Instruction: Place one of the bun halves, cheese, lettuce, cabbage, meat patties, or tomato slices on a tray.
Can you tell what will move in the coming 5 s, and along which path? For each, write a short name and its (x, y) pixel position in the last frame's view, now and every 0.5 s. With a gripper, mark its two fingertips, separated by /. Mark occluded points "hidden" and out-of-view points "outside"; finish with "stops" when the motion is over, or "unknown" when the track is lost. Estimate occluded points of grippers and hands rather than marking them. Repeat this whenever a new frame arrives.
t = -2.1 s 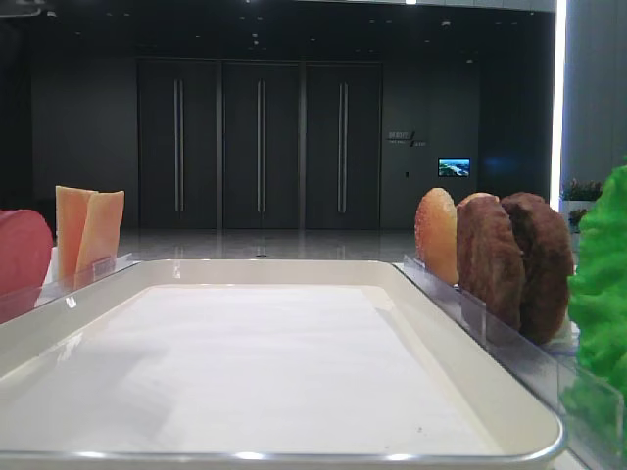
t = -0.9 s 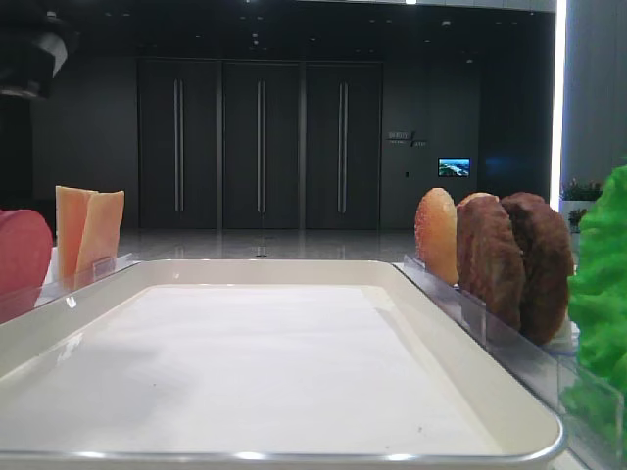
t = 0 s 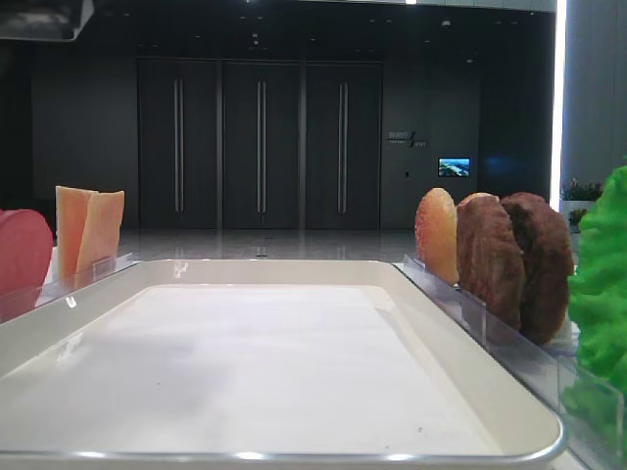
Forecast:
bottom bun half with pale cut face: hidden (16, 131) (67, 163) (131, 192) (195, 221) (226, 260) (247, 303) (225, 328) (207, 367) stops
robot's left gripper: outside outside/(2, 95) (33, 133)/(60, 129) (124, 196)/(150, 182) (194, 185)/(213, 165) (244, 285)/(263, 263) (245, 292)/(264, 270) (198, 349)/(280, 261) (145, 327)/(241, 238) (131, 254)/(227, 172) outside/(26, 50)

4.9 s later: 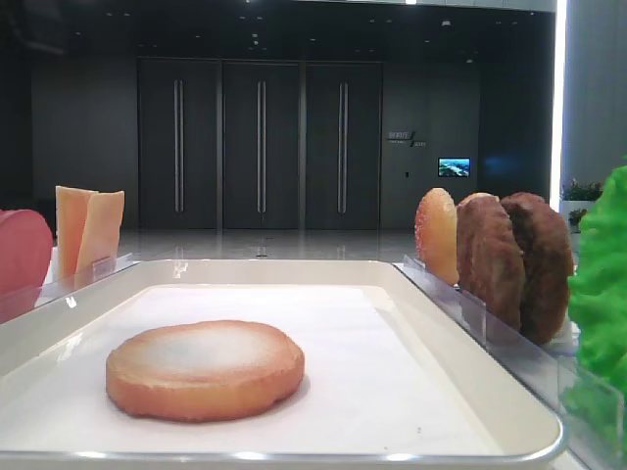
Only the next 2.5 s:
robot's left gripper: outside/(34, 70) outside outside outside outside outside

